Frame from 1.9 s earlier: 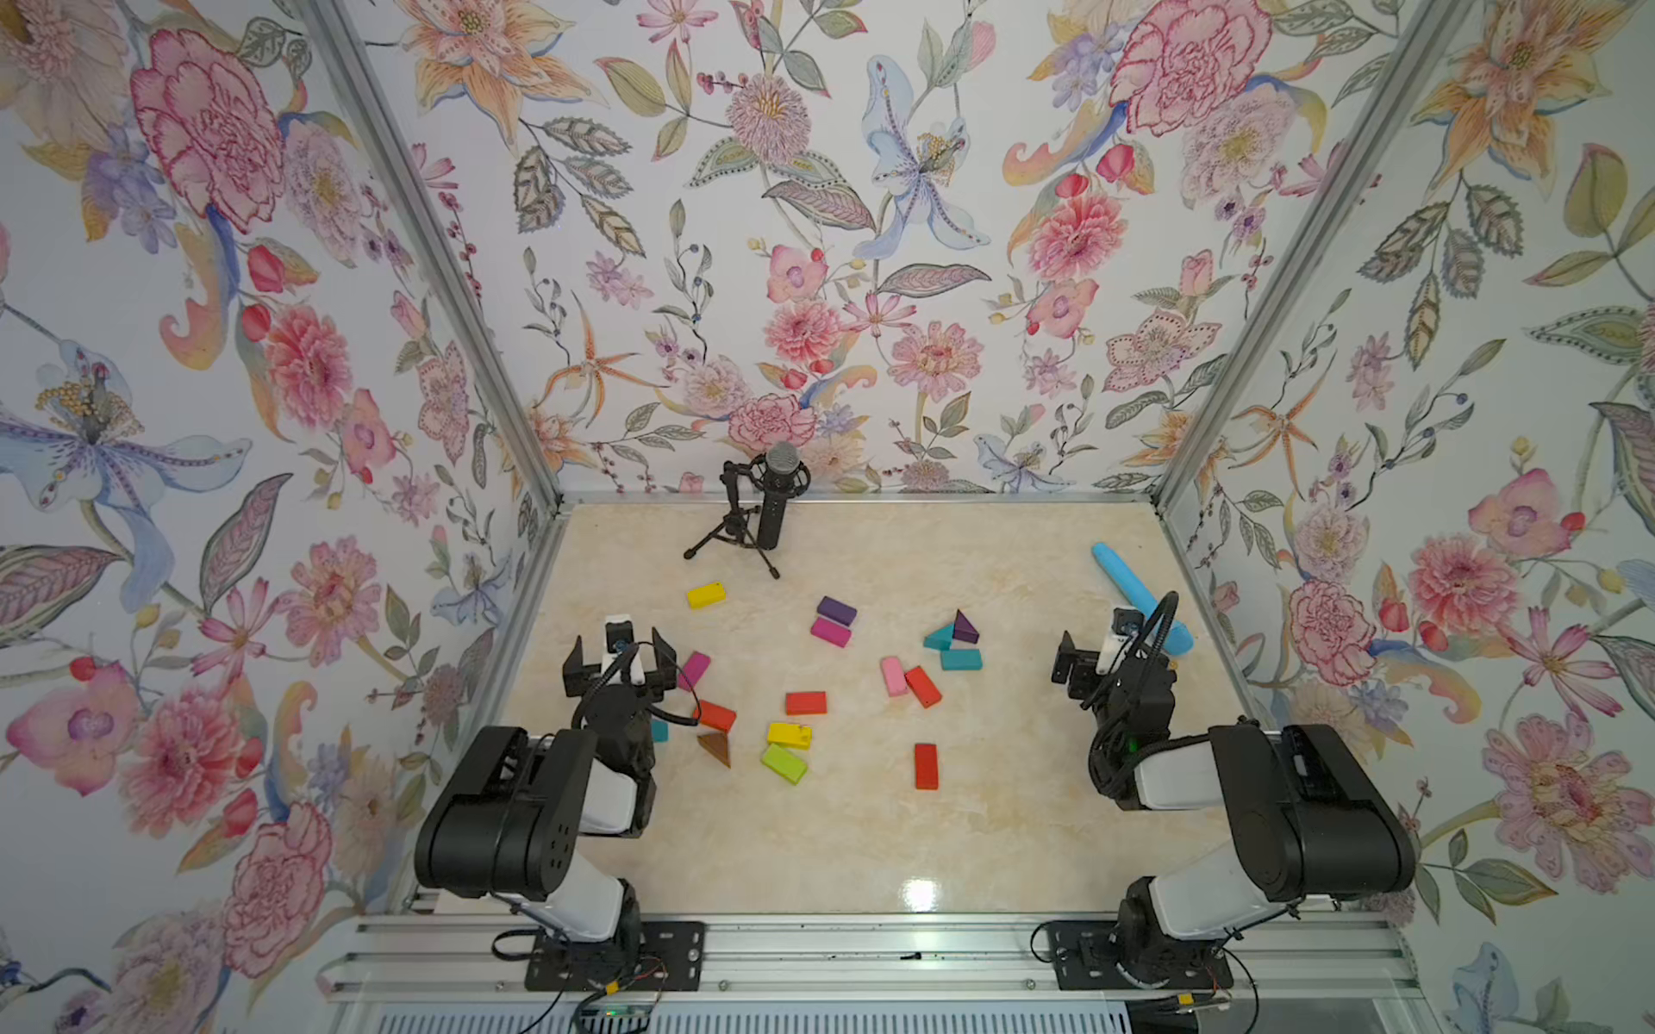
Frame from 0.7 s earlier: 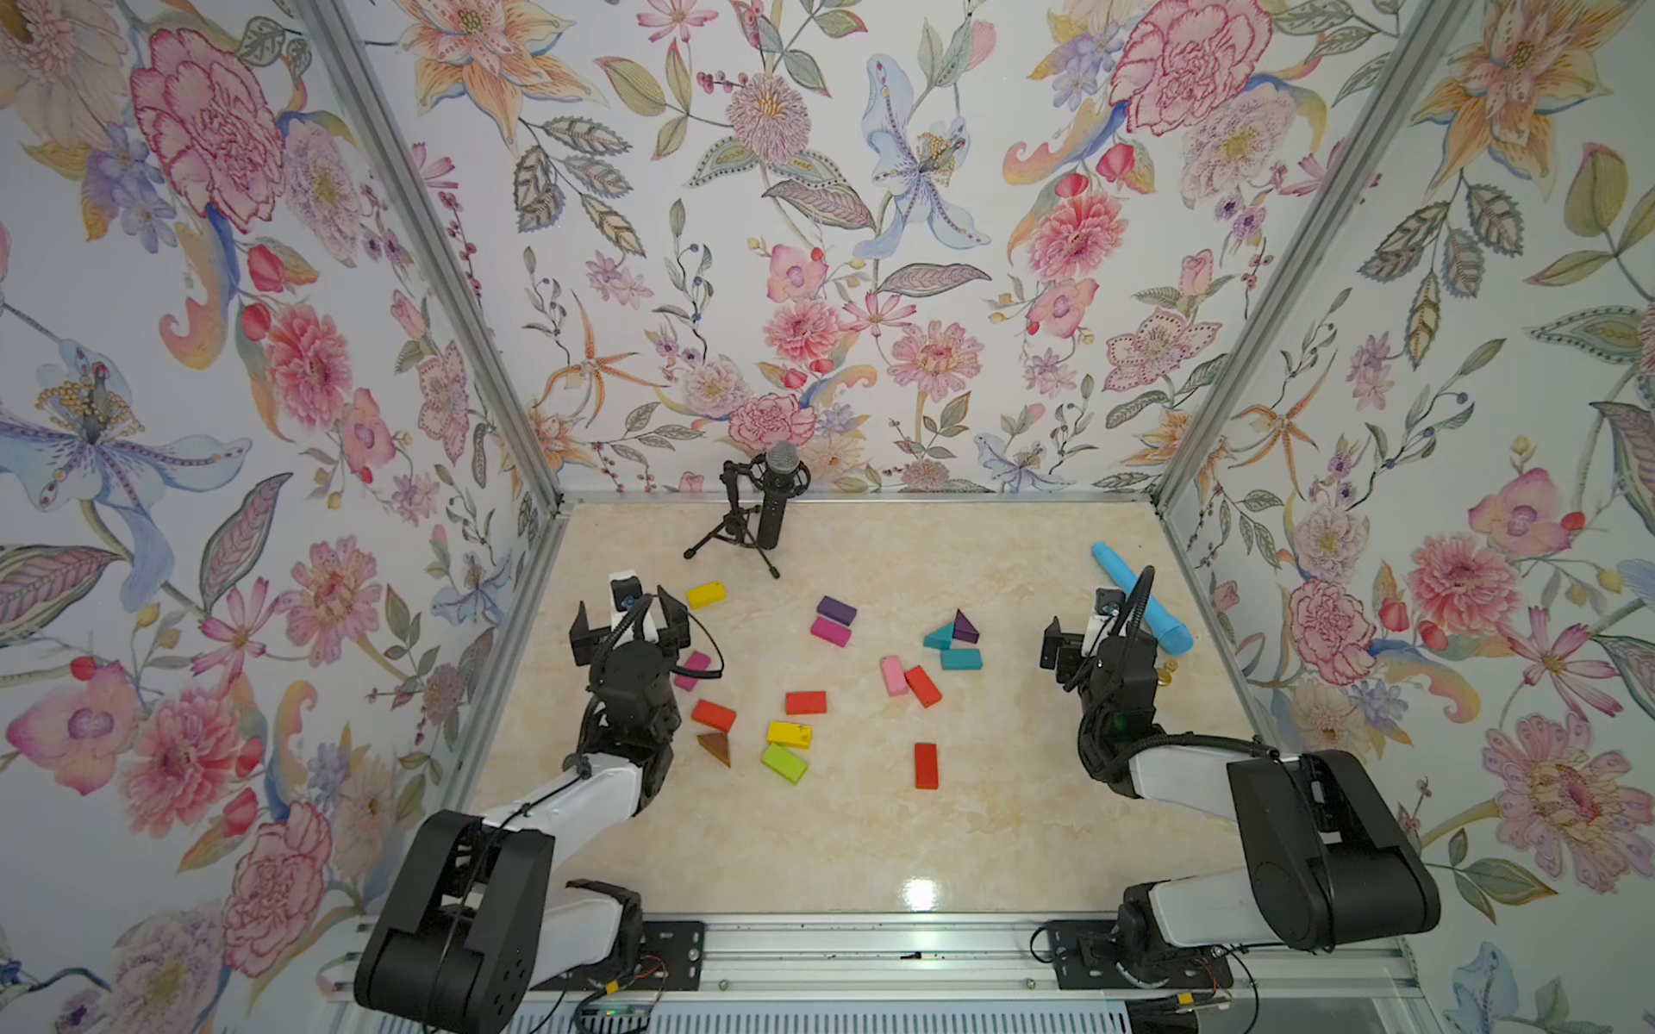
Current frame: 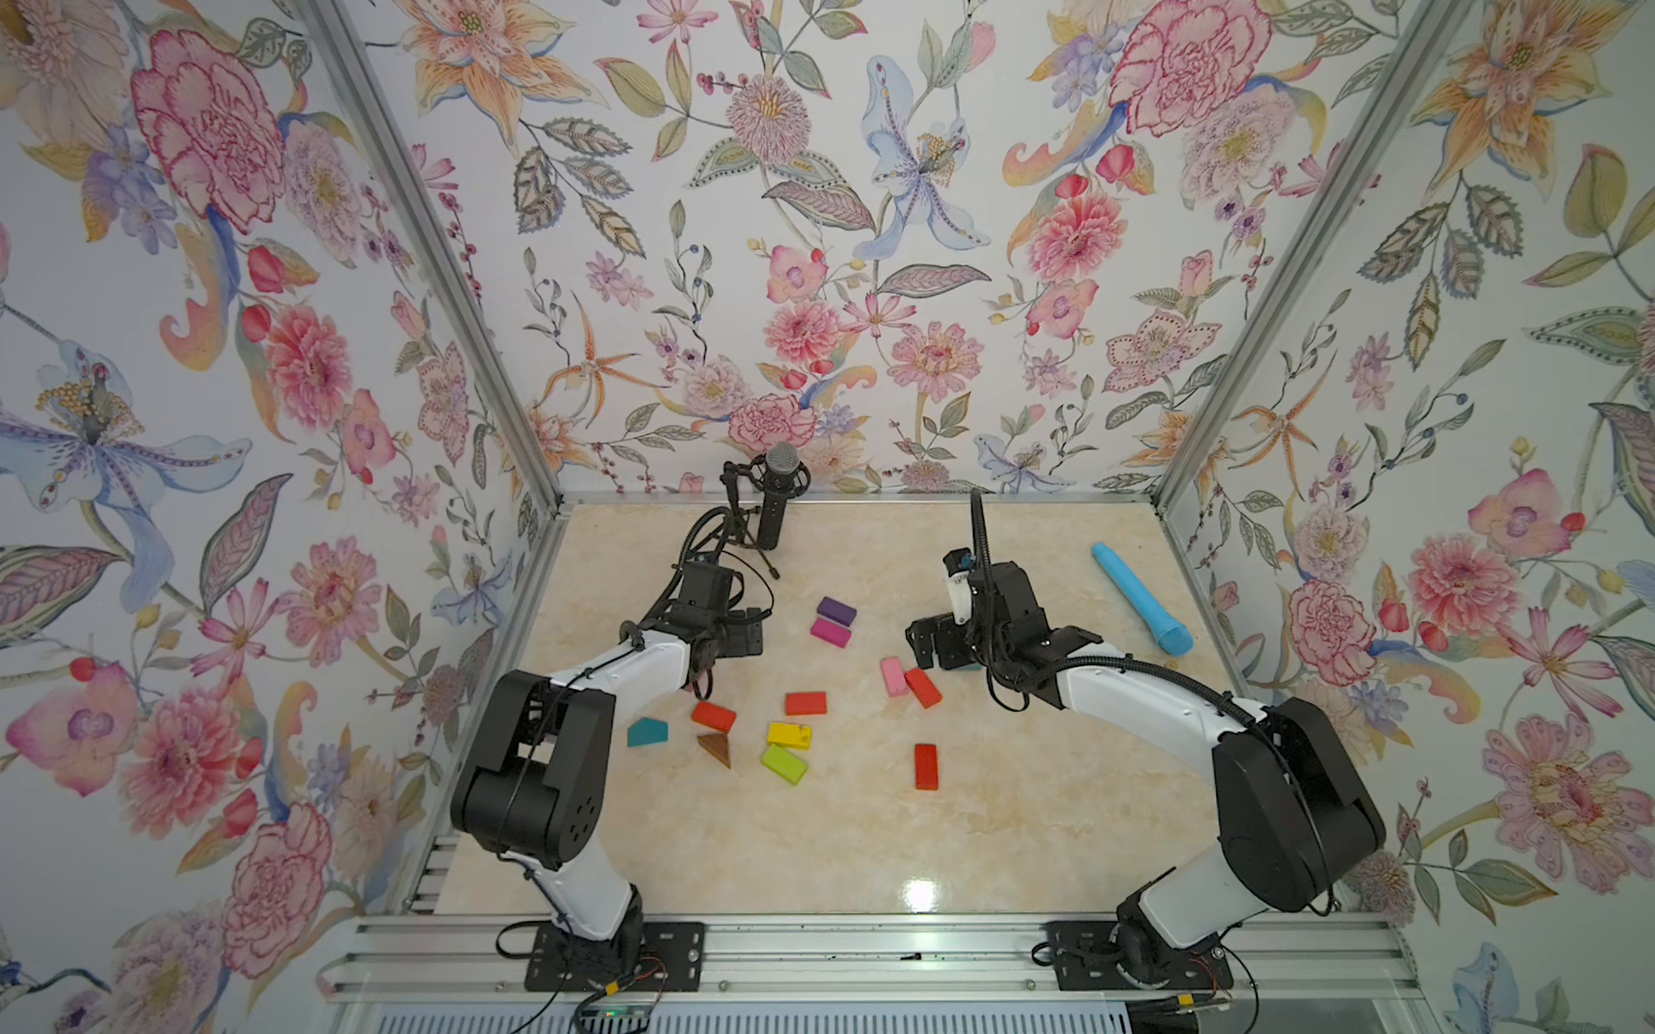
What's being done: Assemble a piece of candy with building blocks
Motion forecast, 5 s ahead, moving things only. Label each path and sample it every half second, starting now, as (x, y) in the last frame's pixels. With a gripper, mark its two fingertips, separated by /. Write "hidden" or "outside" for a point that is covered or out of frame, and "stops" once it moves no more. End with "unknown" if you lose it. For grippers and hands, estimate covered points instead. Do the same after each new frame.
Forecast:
robot's left gripper: (694, 629)/(754, 626) (722, 638)/(780, 637) (712, 650)/(768, 643) (711, 653)/(766, 644) (711, 648)/(764, 637) (709, 658)/(761, 646) (709, 659)/(761, 647) (707, 667)/(760, 657) (705, 663)/(759, 653) (693, 662)/(750, 652) (670, 657)/(729, 654)
robot's right gripper: (909, 632)/(965, 618) (846, 598)/(891, 577) (815, 609)/(852, 579) (807, 629)/(837, 594) (808, 644)/(826, 610) (822, 659)/(832, 629) (825, 666)/(848, 621) (802, 681)/(844, 656) (800, 682)/(844, 668) (803, 677)/(846, 663) (836, 659)/(880, 643)

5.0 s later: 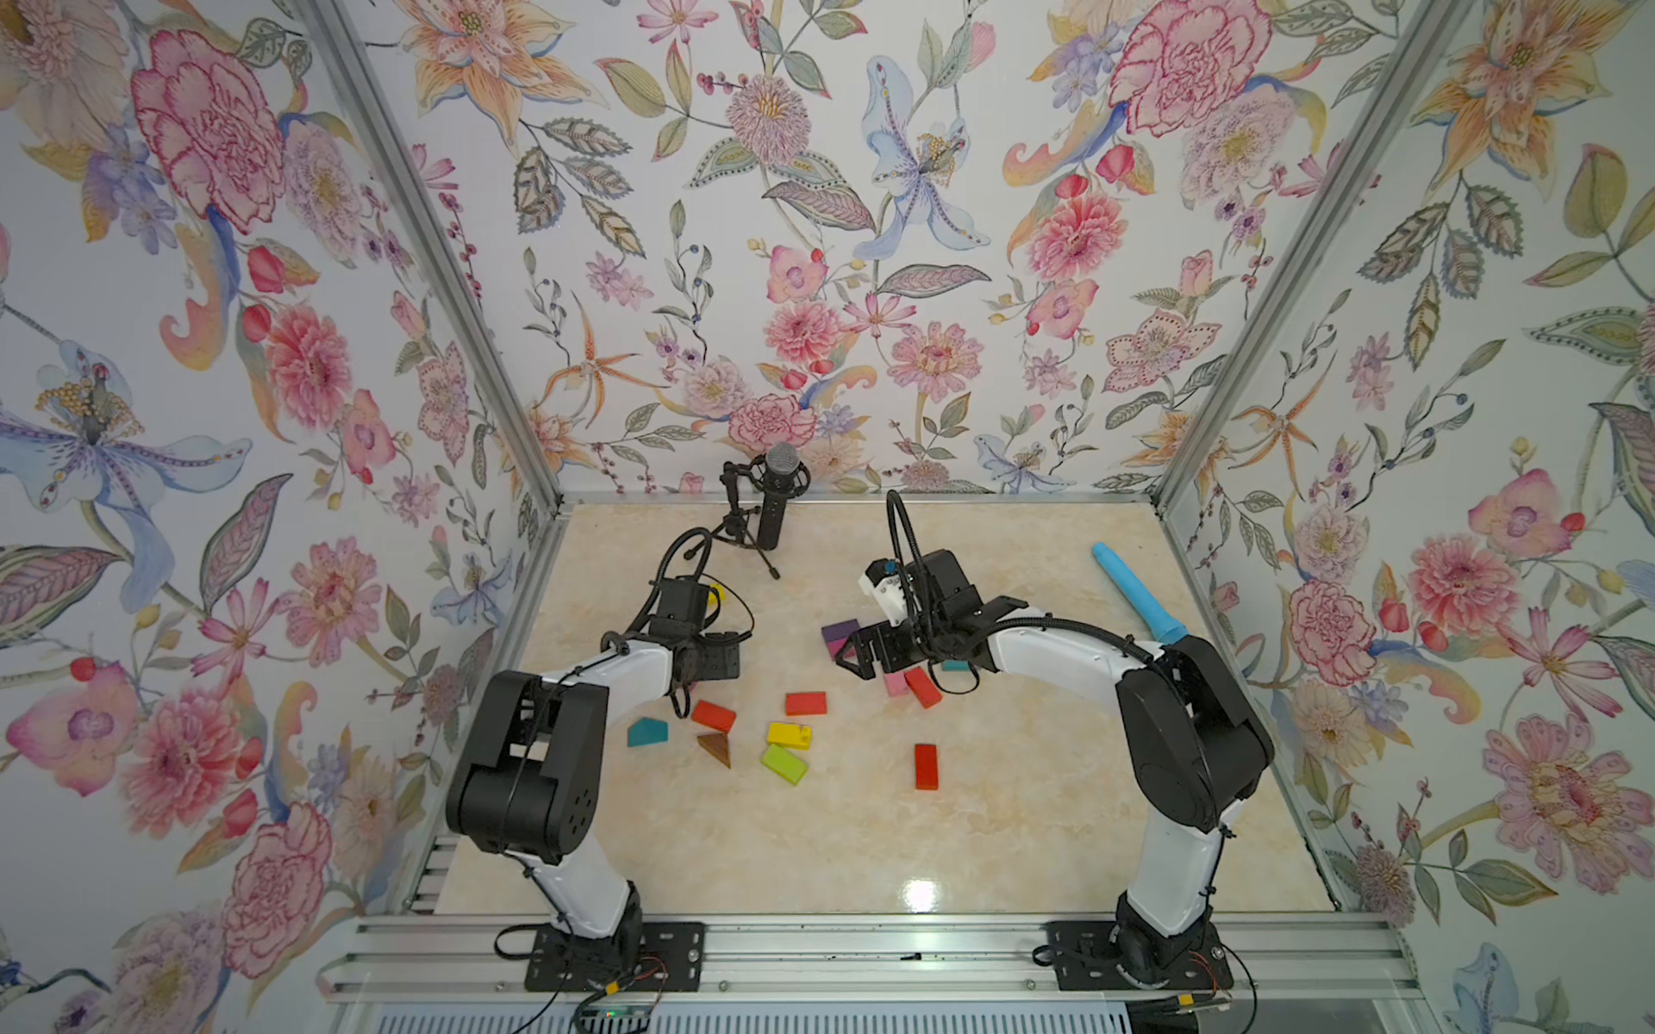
robot's left gripper: (670, 657)/(729, 654) (689, 659)/(719, 658) (725, 643)/(743, 644) (757, 624)/(774, 625) (751, 622)/(781, 624) (731, 658)/(786, 658) (765, 656)/(816, 656) (796, 641)/(844, 643) (780, 650)/(834, 656) (791, 690)/(844, 698) (791, 699)/(836, 703)
robot's right gripper: (836, 659)/(880, 643) (847, 664)/(891, 648) (853, 647)/(898, 631) (865, 648)/(912, 633) (869, 643)/(917, 627) (880, 665)/(928, 649) (879, 663)/(928, 647) (885, 657)/(933, 642) (888, 660)/(937, 644) (901, 686)/(949, 669) (899, 681)/(946, 664)

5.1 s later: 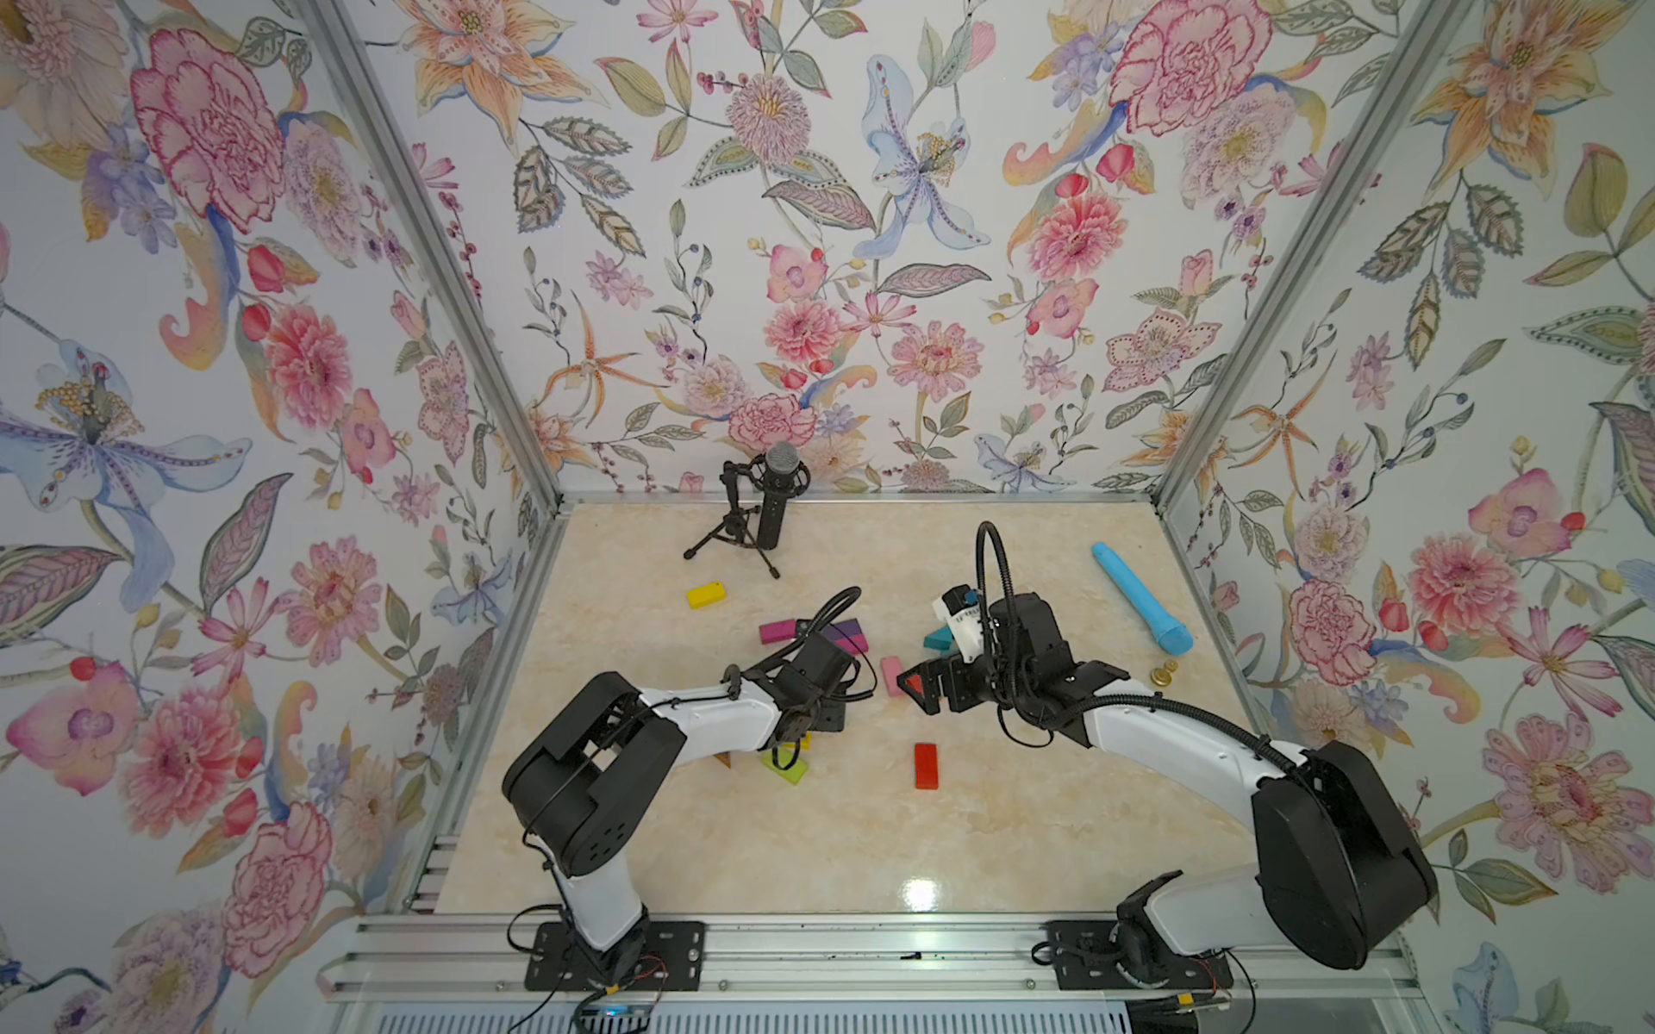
robot's left gripper: (792, 700)/(835, 703) (780, 686)/(819, 684) (770, 657)/(808, 653) (757, 649)/(807, 644) (770, 640)/(832, 641) (770, 715)/(827, 724) (780, 725)/(824, 731) (769, 712)/(808, 714) (767, 677)/(805, 675) (769, 669)/(808, 665) (764, 667)/(817, 661)
robot's right gripper: (899, 680)/(945, 663) (915, 669)/(962, 655) (919, 666)/(965, 653) (921, 665)/(967, 652) (925, 687)/(969, 670) (897, 739)/(933, 709) (893, 743)/(928, 710) (897, 723)/(933, 691) (894, 705)/(931, 673) (900, 690)/(939, 660) (916, 675)/(963, 656)

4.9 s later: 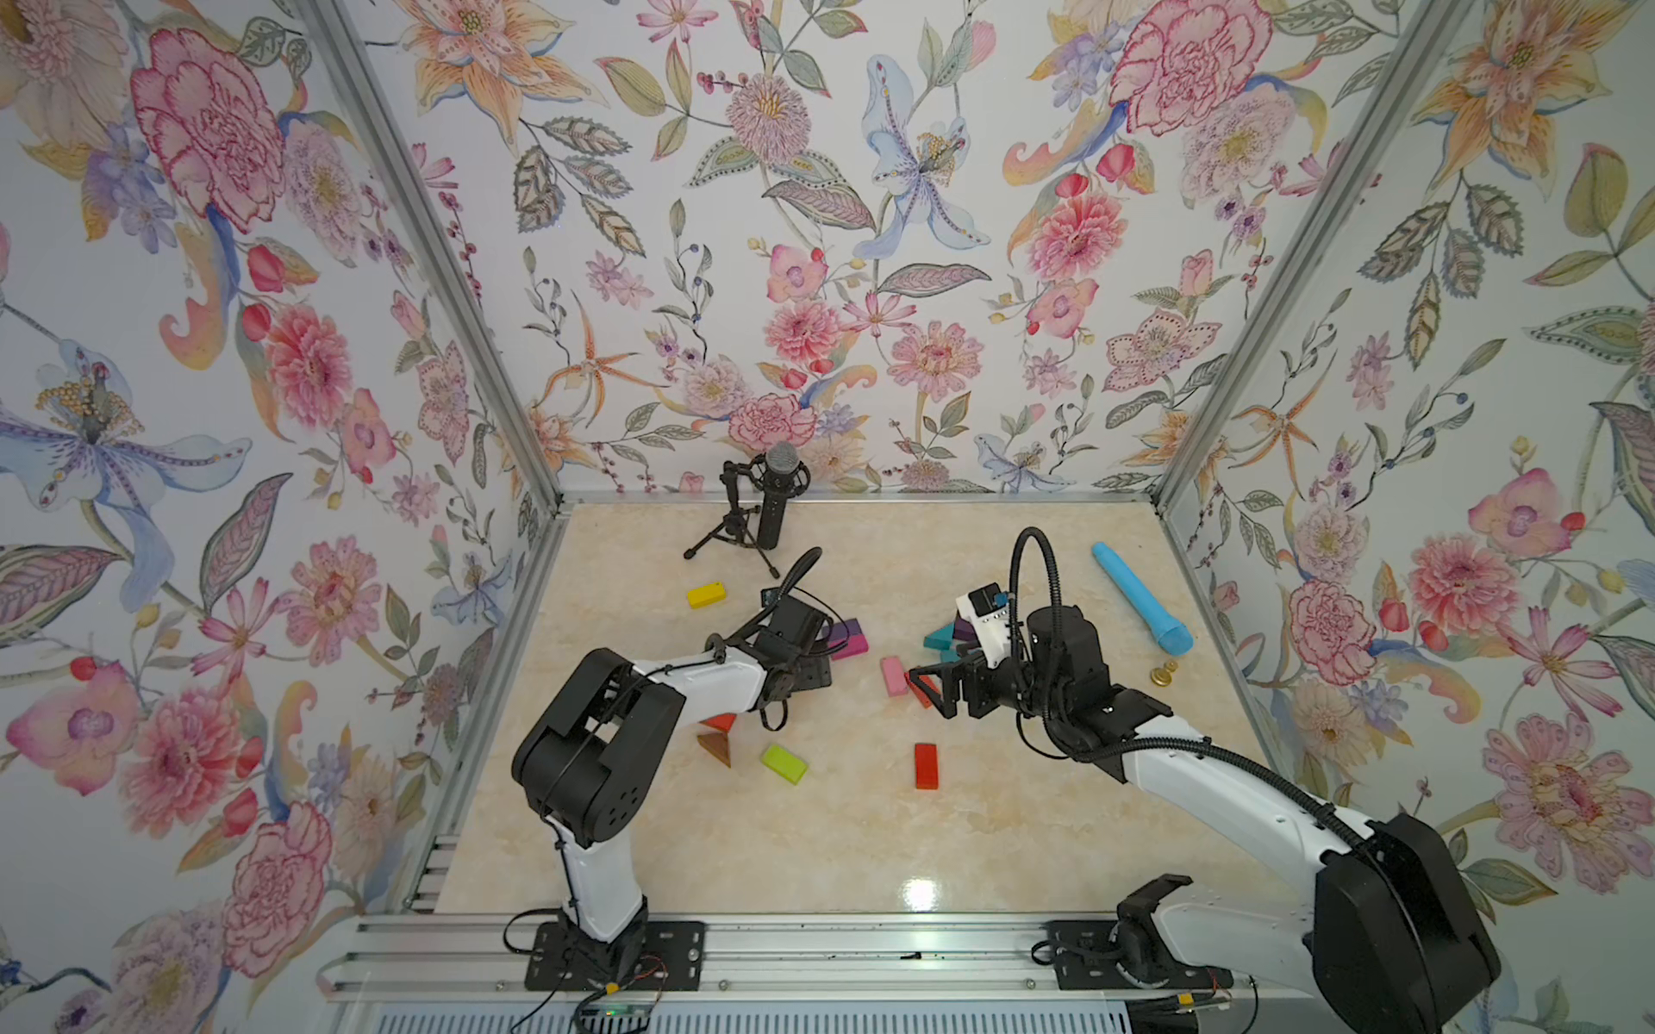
robot's left gripper: (765, 669)/(817, 661) (764, 657)/(824, 657) (738, 665)/(794, 660) (726, 664)/(783, 657) (723, 670)/(780, 663) (722, 680)/(779, 674) stops
robot's right gripper: (912, 674)/(956, 652) (892, 682)/(945, 668) (873, 681)/(914, 662) (866, 673)/(896, 657) (853, 694)/(881, 676) (855, 715)/(889, 692) (835, 738)/(869, 724) (840, 720)/(875, 709) (841, 712)/(876, 698) (877, 691)/(914, 672) (871, 700)/(902, 682)

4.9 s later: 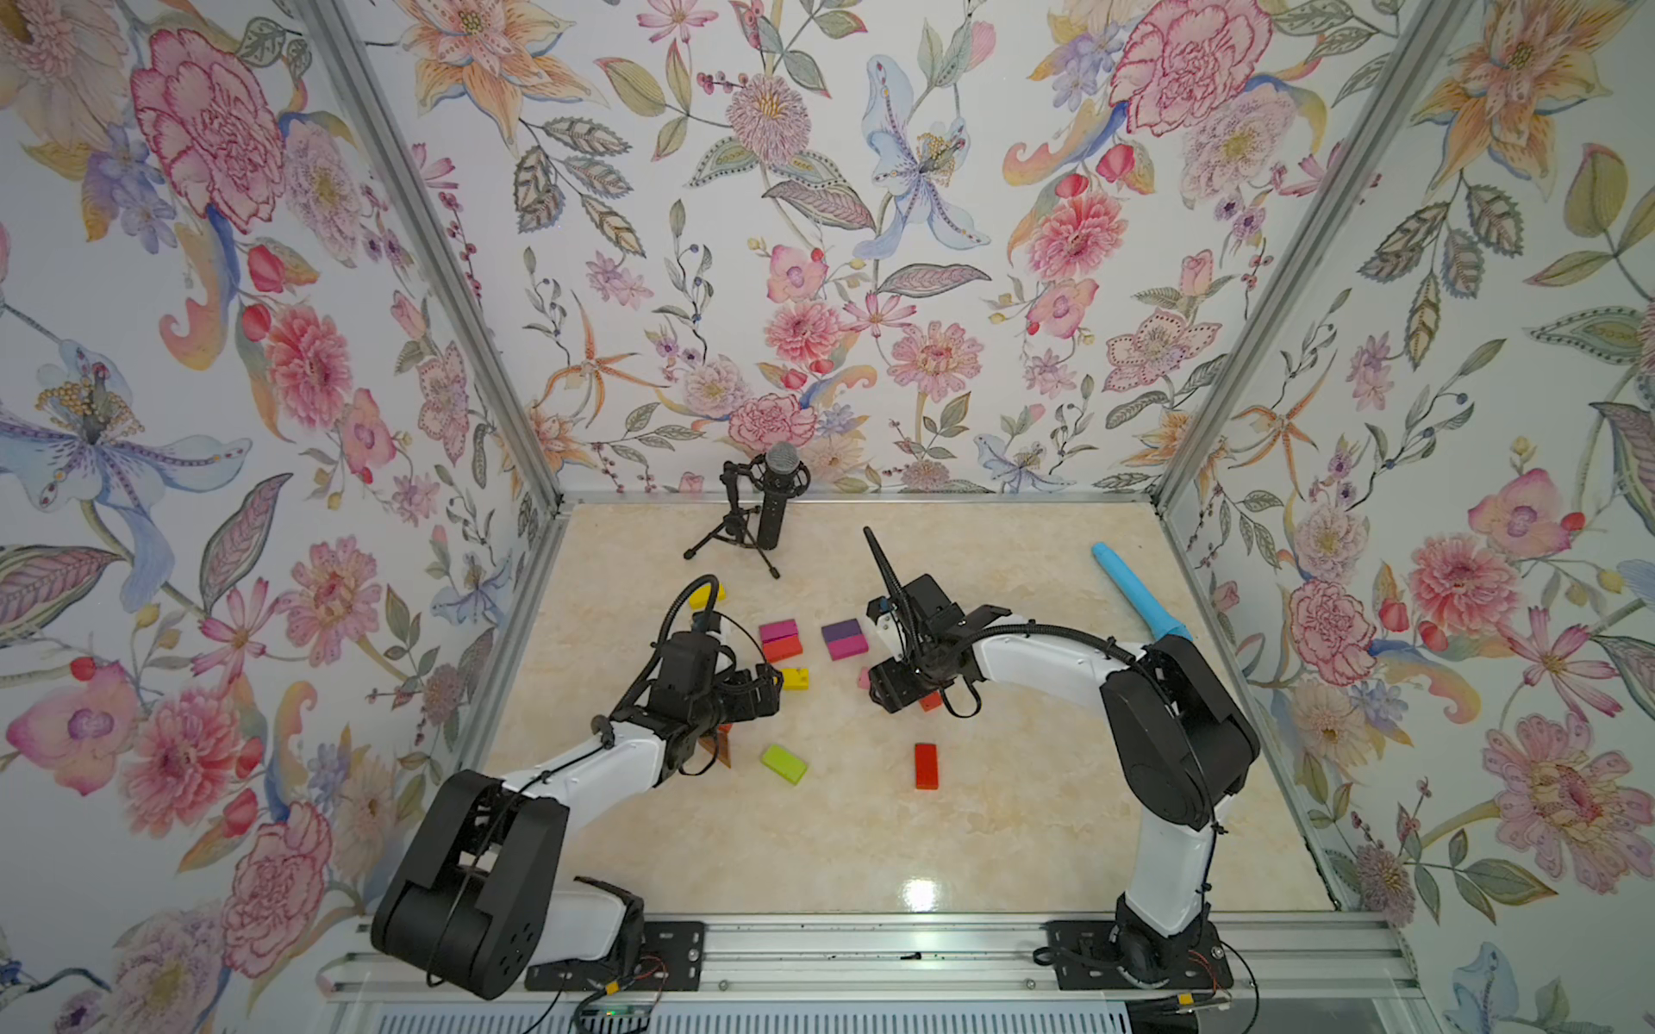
light pink rectangular block: (877, 677) (877, 675) (871, 670) (866, 664) (864, 659) (864, 657) stops
robot's left gripper: (725, 685)/(781, 678) (725, 686)/(781, 679) (725, 686)/(781, 679) (725, 686)/(781, 679) (725, 686)/(781, 679) (725, 686)/(781, 679) (725, 687)/(781, 680) (725, 688)/(780, 681) (724, 689)/(780, 682) (738, 616)/(793, 614) (749, 615)/(804, 613)
robot's right gripper: (872, 697)/(906, 679) (866, 694)/(893, 678) (859, 682)/(880, 667) (865, 680)/(887, 662) (871, 678)/(889, 664) (874, 676)/(891, 663) (879, 661)/(895, 647) (858, 666)/(872, 651) (857, 666)/(874, 650) (866, 697)/(903, 668) (836, 740)/(876, 706)

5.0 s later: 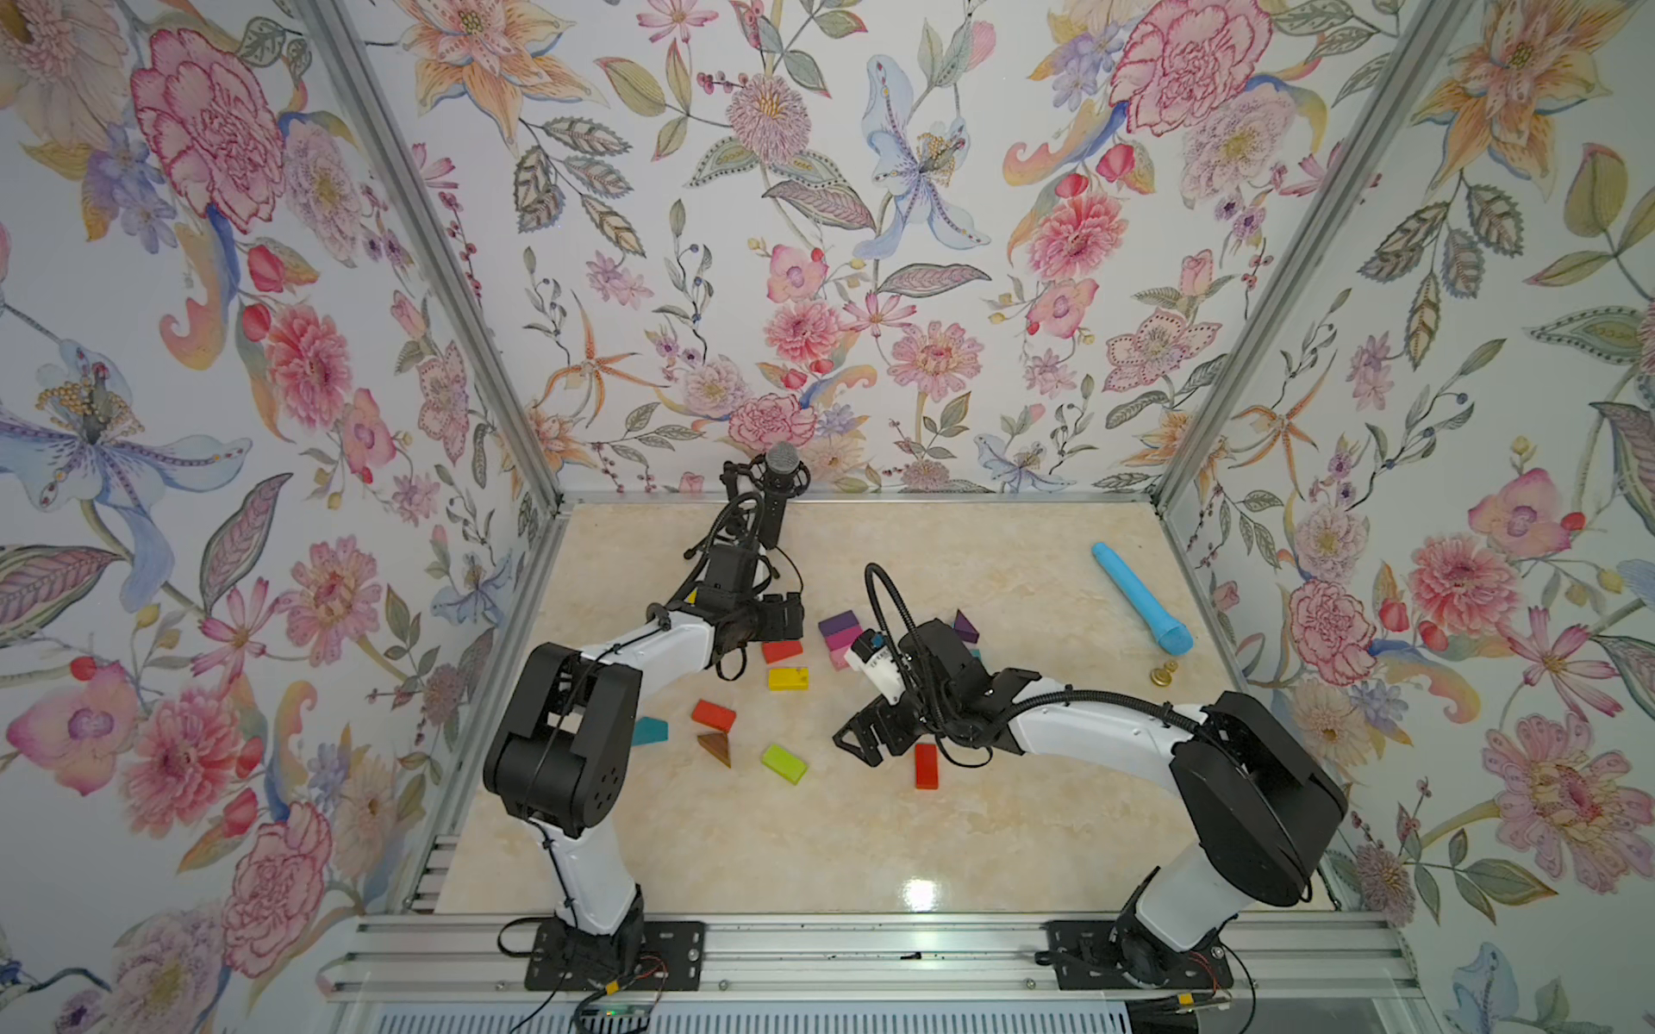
robot's left gripper: (749, 615)/(804, 613) (776, 669)/(833, 669) (794, 686)/(849, 684) (804, 695)/(858, 692) (798, 678)/(852, 674) (789, 672)/(843, 667) (737, 637)/(790, 621) (742, 615)/(792, 599) (749, 588)/(803, 585) (772, 595)/(825, 599) (787, 603)/(838, 609)
robot's right gripper: (836, 740)/(876, 706) (857, 701)/(905, 677) (868, 687)/(917, 668) (894, 657)/(943, 645) (894, 660)/(943, 648) (889, 661)/(939, 649) (883, 654)/(932, 642) (882, 642)/(929, 632) (889, 642)/(934, 633) (898, 646)/(943, 639) (901, 645)/(946, 638)

